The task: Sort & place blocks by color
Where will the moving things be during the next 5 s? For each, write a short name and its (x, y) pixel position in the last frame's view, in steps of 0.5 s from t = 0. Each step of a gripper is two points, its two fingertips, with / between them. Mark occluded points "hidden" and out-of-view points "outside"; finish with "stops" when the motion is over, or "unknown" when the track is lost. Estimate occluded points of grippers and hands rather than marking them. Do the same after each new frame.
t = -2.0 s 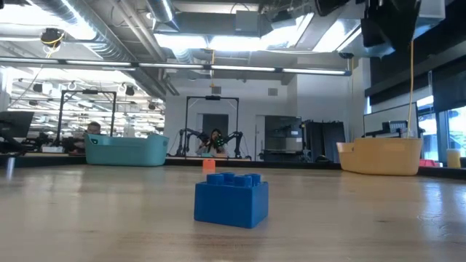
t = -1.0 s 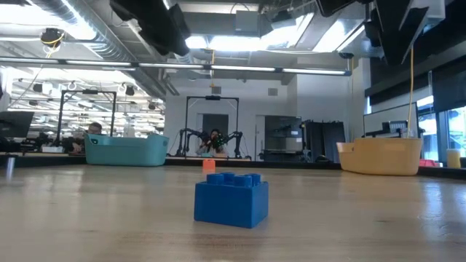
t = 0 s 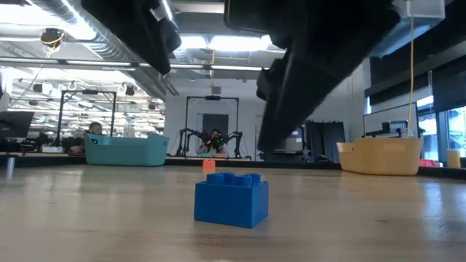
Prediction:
small blue block: (231, 200) (230, 202) (229, 202) (220, 199) (205, 179) (199, 137) (187, 82) (168, 25) (161, 2) stops
robot's left gripper: (166, 70)/(152, 57) (163, 72)/(149, 60) (163, 73)/(149, 61) (163, 73)/(149, 61) (161, 74)/(148, 61) (128, 78)/(122, 59) (140, 35)/(142, 19) (133, 22)/(136, 6) (144, 4)/outside (153, 1)/outside (158, 2)/outside
robot's right gripper: (285, 121)/(264, 148) (251, 139)/(245, 164) (242, 209)/(242, 213) (228, 235)/(234, 225) (200, 211)/(210, 209) (199, 145)/(203, 141) (190, 93)/(193, 90) (166, 17)/(172, 17) (160, 2)/(167, 3) outside outside

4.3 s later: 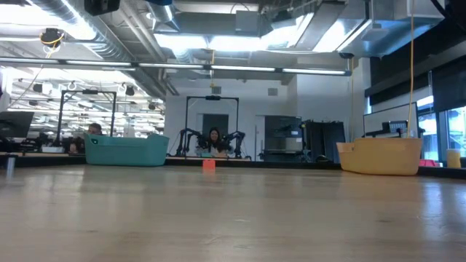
small blue block: (159, 1) (161, 0) (163, 0) (162, 1) (152, 8) (102, 15) hidden hidden hidden hidden hidden
robot's left gripper: outside (156, 4)/outside (159, 1)/outside outside (153, 7)/outside (112, 11)/(113, 1) outside outside outside outside outside

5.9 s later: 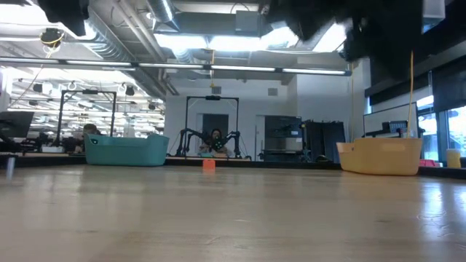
long blue block: hidden hidden hidden hidden hidden hidden (309, 144) (276, 101) (243, 57) (217, 22) (215, 20)
robot's left gripper: (81, 34)/(75, 15) (86, 36)/(78, 19) (96, 43)/(91, 27) (96, 44)/(90, 28) (97, 44)/(90, 28) (97, 44)/(90, 28) (96, 43)/(89, 27) (151, 19)/(148, 1) outside (201, 11)/outside (195, 24)/(202, 5)
robot's right gripper: (422, 45)/(409, 75) outside outside outside outside outside (319, 154)/(321, 156) (238, 62)/(241, 64) (223, 37)/(226, 36) (222, 34)/(225, 33) (218, 32)/(222, 31)

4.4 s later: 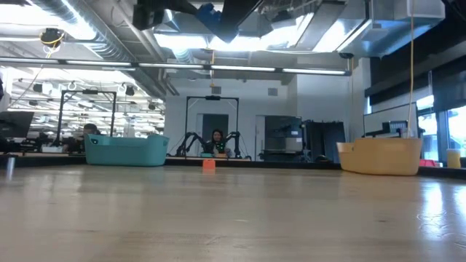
long blue block: (217, 23) (215, 21) (214, 19) (208, 14) (204, 11) (205, 13) (197, 24) (135, 33) (39, 23) hidden hidden
robot's left gripper: (199, 12)/outside (197, 19)/outside (197, 27)/(205, 8) (207, 15)/outside (204, 13)/outside (199, 19)/outside (201, 16)/(205, 6) (166, 39)/(170, 31) outside outside outside
robot's right gripper: (221, 35)/(224, 34) (221, 34)/(224, 33) (218, 32)/(221, 31) (208, 23)/(213, 23) (207, 22)/(211, 22) (208, 24)/(213, 23) (209, 25)/(213, 24) (211, 21)/(216, 19) outside stops

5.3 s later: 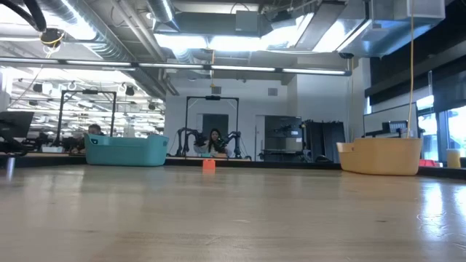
robot's left gripper: outside outside outside outside (121, 18)/(127, 7) (152, 21)/(159, 14) (167, 52)/(173, 45) (173, 49)/(179, 42) (174, 48)/(180, 42) (173, 49)/(179, 43) (171, 51)/(177, 45)
robot's right gripper: outside outside outside/(238, 3) (219, 25)/(232, 35) (211, 71)/(227, 81) (214, 114)/(229, 123) (204, 136)/(219, 143) (204, 144)/(220, 150) (197, 121)/(206, 126) (222, 127)/(221, 129) (217, 149)/(213, 148)

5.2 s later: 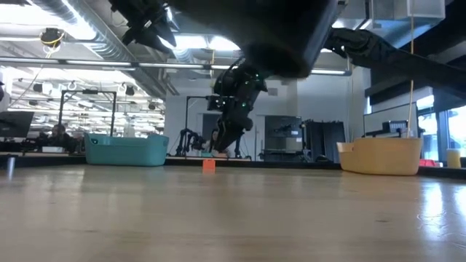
orange block: (209, 165) (209, 165) (209, 165) (209, 165) (209, 165) (209, 165) (209, 165) (209, 165) (209, 165) (217, 165) (224, 165)
teal bin: (127, 150) (127, 150) (127, 150) (131, 150) (136, 150) (136, 150) (136, 150) (136, 150) (136, 150) (141, 149) (145, 148)
robot's left gripper: (170, 51)/(177, 45) (178, 89)/(185, 84) (193, 139)/(203, 135) (199, 157)/(209, 152) (203, 139)/(212, 134) (211, 129)/(219, 124) (209, 140)/(216, 138) (206, 145)/(213, 143) (205, 156)/(212, 154) (207, 161)/(214, 159) (219, 160)/(225, 157)
robot's right gripper: (219, 150)/(215, 149) (230, 113)/(229, 114) (246, 62)/(243, 68) (248, 59)/(245, 65) stops

